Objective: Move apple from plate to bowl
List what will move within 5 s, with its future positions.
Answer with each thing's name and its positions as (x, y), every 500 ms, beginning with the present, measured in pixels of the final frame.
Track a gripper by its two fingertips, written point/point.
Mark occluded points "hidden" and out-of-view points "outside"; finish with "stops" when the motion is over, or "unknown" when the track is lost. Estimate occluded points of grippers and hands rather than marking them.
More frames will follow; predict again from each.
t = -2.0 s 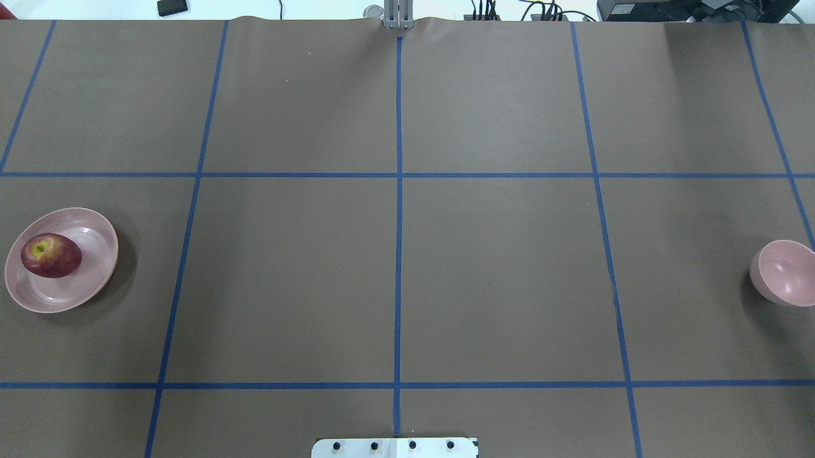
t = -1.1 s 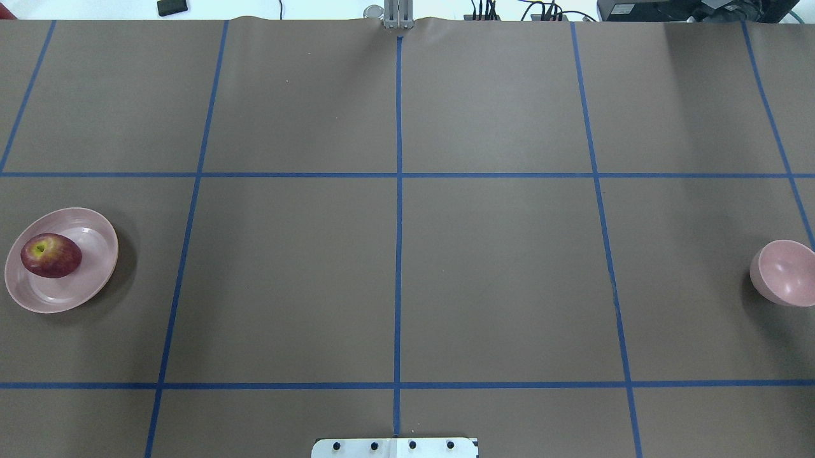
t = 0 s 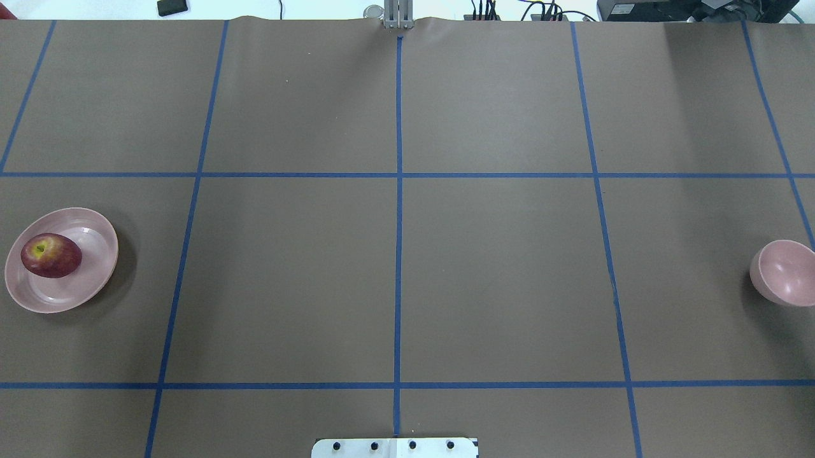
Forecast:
small pink bowl: (787, 272) (787, 272) (787, 272) (787, 272) (787, 272) (786, 272) (779, 270) (695, 212) (556, 161) (417, 167) (392, 176)
robot's left gripper: outside outside outside outside outside outside outside outside outside outside/(6, 176) outside/(7, 185)
robot's right gripper: outside outside (807, 249)/outside (801, 265)/outside (801, 271)/outside (804, 274)/outside (806, 267)/(807, 267) (723, 209)/(724, 209) (532, 156)/(534, 157) (432, 178)/(434, 178) (422, 190)/(424, 191)

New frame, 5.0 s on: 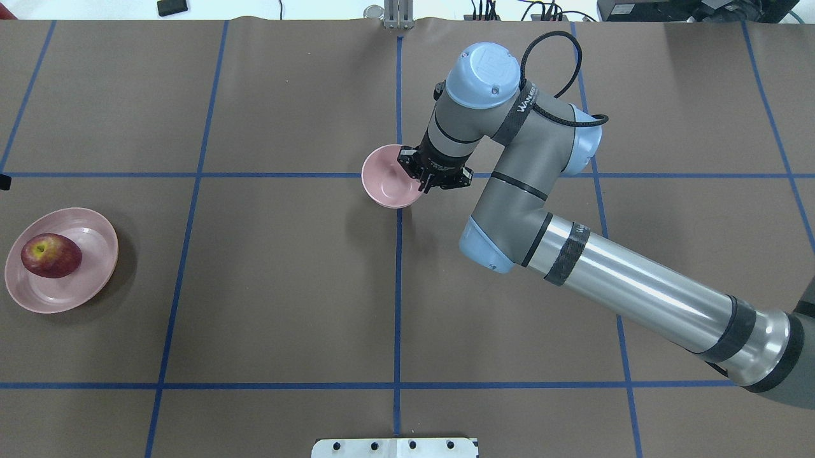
red apple: (51, 256) (51, 256) (51, 256) (53, 255) (70, 252) (169, 201) (346, 179) (379, 178) (393, 183) stops
robot's left gripper: outside/(7, 185) outside/(39, 213) (15, 239)/(64, 244) (27, 250)/(73, 255) (50, 245)/(90, 248) (173, 190)/(216, 186) (322, 179)/(364, 172) (371, 175)/(410, 169) (373, 182)/(412, 178) (368, 183)/(411, 178) (309, 190)/(358, 191)
robot's right gripper: (422, 190)/(424, 191) (410, 179)/(437, 189) (428, 172)/(473, 190) (434, 173)/(478, 190) (473, 157)/(519, 178) (648, 168)/(695, 180) (752, 193)/(799, 193) (760, 195)/(807, 195) (758, 193)/(805, 193) stops

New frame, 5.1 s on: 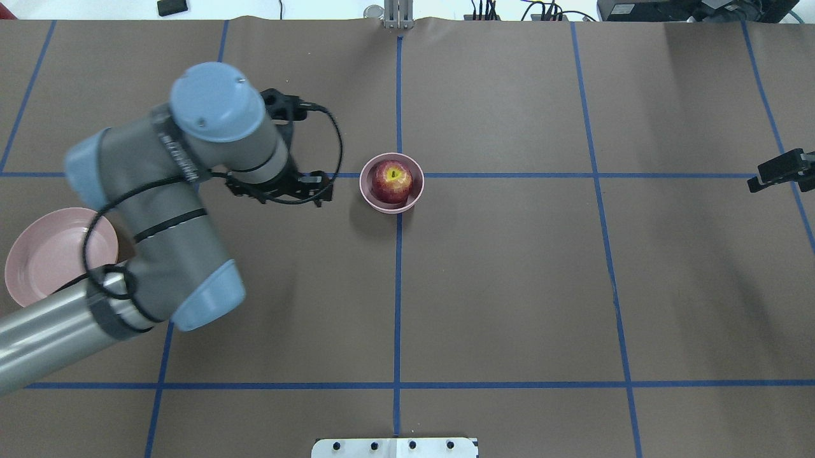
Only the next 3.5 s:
robot's left gripper: (263, 195)/(314, 199) (43, 190)/(94, 205) outside/(3, 213) outside outside stops
robot's right gripper: (752, 187)/(800, 186) (755, 180)/(803, 179) (766, 180)/(814, 179) (772, 192)/outside stops

